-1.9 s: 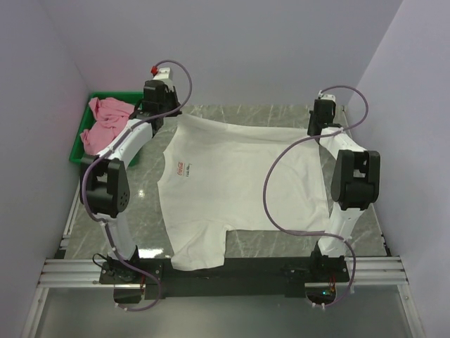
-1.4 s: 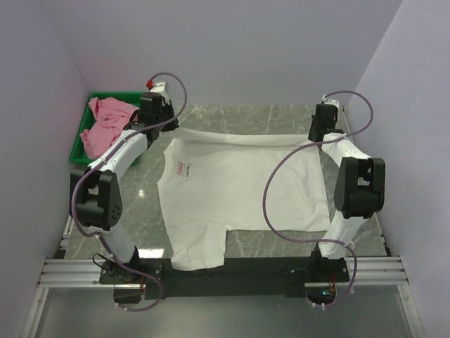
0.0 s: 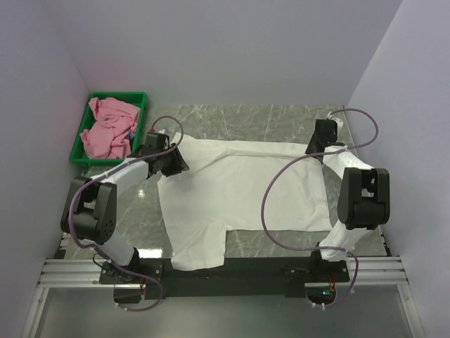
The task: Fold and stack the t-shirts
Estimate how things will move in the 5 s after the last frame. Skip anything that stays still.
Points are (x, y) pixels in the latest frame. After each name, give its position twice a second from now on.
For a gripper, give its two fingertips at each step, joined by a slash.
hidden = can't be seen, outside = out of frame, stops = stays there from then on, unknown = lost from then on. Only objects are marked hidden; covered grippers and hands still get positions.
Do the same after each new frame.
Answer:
robot's left gripper: (182, 171)/(188, 168) (171, 159)/(191, 152) (167, 159)/(185, 150) (171, 158)/(184, 150) (173, 160)/(182, 155) (173, 159)/(178, 156) (164, 157)/(180, 147) (166, 146)/(181, 139) (171, 146)/(175, 144) (171, 145)/(172, 145) (160, 135)/(180, 127)
robot's right gripper: (313, 152)/(320, 155) (301, 136)/(311, 140) (311, 152)/(320, 163) (310, 155)/(314, 168) (315, 160)/(316, 167) (322, 165)/(322, 165) (325, 140)/(329, 146) (311, 147)/(317, 152) (315, 149)/(315, 149) (321, 147)/(321, 147) (303, 130)/(315, 136)

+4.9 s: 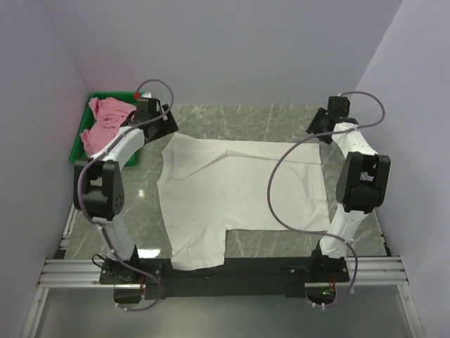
robot's left gripper: (158, 137)/(177, 129) (182, 154)/(197, 152) (187, 153)/(197, 152) (190, 157)/(194, 157) (195, 158)/(195, 158) (204, 166)/(204, 166) (209, 191)/(216, 192) (207, 166)/(225, 168) (220, 169)/(230, 170) (228, 180)/(240, 182) (175, 139)/(192, 133)
robot's right gripper: (308, 133)/(319, 139) (277, 146)/(292, 150) (267, 171)/(280, 174) (267, 172)/(280, 175) (266, 173)/(279, 176) (266, 174)/(279, 177) (266, 175)/(278, 178) (258, 166)/(269, 169) (263, 163)/(275, 167) (263, 164)/(274, 167) (289, 142)/(298, 148)

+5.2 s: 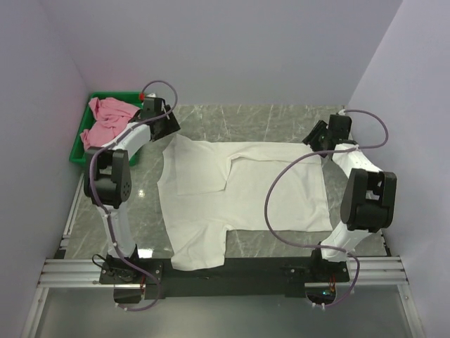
robot's left gripper: (164, 136)/(179, 129) (170, 142)/(182, 136) (174, 142)/(184, 137) (177, 142)/(182, 139) (175, 142)/(184, 138) (178, 140)/(181, 138) (174, 139)/(174, 139) (172, 138)/(180, 133) (160, 126)/(178, 116) (183, 151)/(203, 144) (186, 164)/(206, 158)
robot's right gripper: (303, 141)/(312, 148) (312, 148)/(320, 155) (315, 144)/(323, 151) (314, 143)/(321, 150) (314, 143)/(319, 148) (316, 145)/(316, 145) (318, 145)/(318, 145) (320, 144)/(323, 146) (319, 126)/(329, 134) (292, 156)/(304, 162) (284, 163)/(296, 168)

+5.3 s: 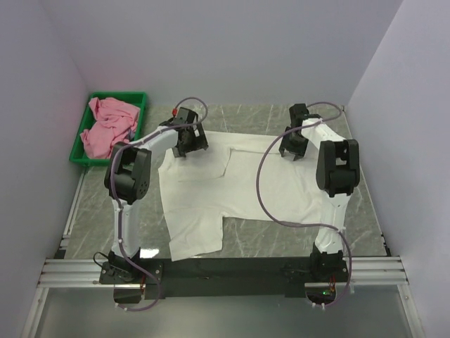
white t-shirt with red print: (236, 182) (235, 172) (235, 171) (235, 171) (235, 171) (235, 172) (234, 173) (233, 173) (228, 177) (228, 172) (229, 166)
robot's left gripper: (185, 156)/(205, 149) (186, 144)/(204, 137) (161, 150)/(182, 140) (154, 197)/(171, 188) (159, 195)/(169, 189) (166, 194)/(166, 194) (163, 197)/(163, 197) (162, 196)/(162, 196) (155, 198)/(155, 198) (157, 186)/(157, 186) (159, 172)/(159, 172)
robot's right gripper: (283, 156)/(294, 160) (289, 139)/(300, 143) (297, 144)/(308, 149) (307, 181)/(318, 191) (310, 191)/(320, 200) (317, 197)/(326, 205) (314, 208)/(321, 215) (318, 211)/(318, 211) (320, 210)/(320, 210) (323, 195)/(323, 195) (321, 181)/(321, 181)

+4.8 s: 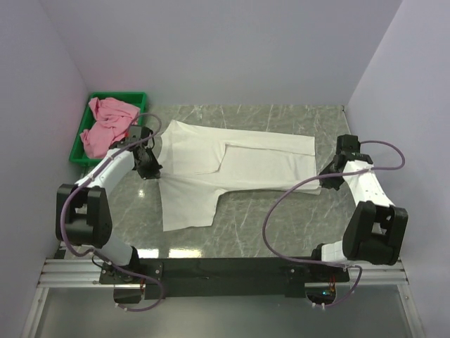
robot's left gripper: (159, 177)/(159, 177) (160, 165)/(160, 165) (162, 164)/(162, 164) (164, 161)/(164, 161) (165, 158)/(165, 158) (165, 157)/(165, 157) (160, 157)/(166, 154) (144, 155)/(165, 144) (156, 205)/(174, 196) (159, 205)/(175, 197) (167, 201)/(172, 199)
robot's right gripper: (323, 186)/(323, 186) (320, 179)/(320, 179) (320, 173)/(320, 173) (318, 172)/(318, 172) (317, 172)/(317, 172) (316, 171)/(316, 171) (315, 169)/(318, 171) (281, 146)/(294, 151) (212, 196)/(221, 189) (203, 205)/(209, 198) (206, 199)/(206, 199)

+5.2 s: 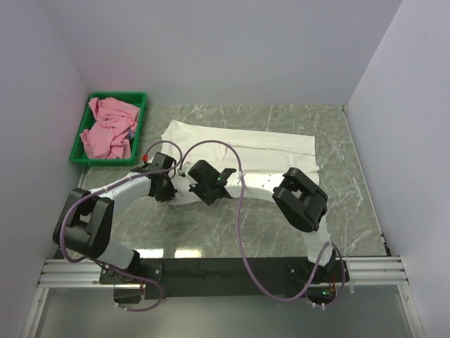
robot's left gripper: (171, 199)/(172, 198) (176, 189)/(176, 189) (180, 141)/(180, 141) (183, 131)/(183, 131) (185, 123)/(185, 123) (183, 126)/(183, 126) (183, 130)/(183, 130) (180, 127)/(180, 127) (181, 133)/(181, 133) stops
robot's right gripper: (206, 199)/(206, 199) (207, 194)/(207, 194) (214, 148)/(214, 148) (218, 137)/(218, 137) (218, 128)/(218, 128) (218, 133)/(218, 133) (220, 129)/(220, 129) (218, 127)/(221, 124) (223, 131)/(225, 130) (213, 132)/(221, 128) (208, 124)/(216, 120)

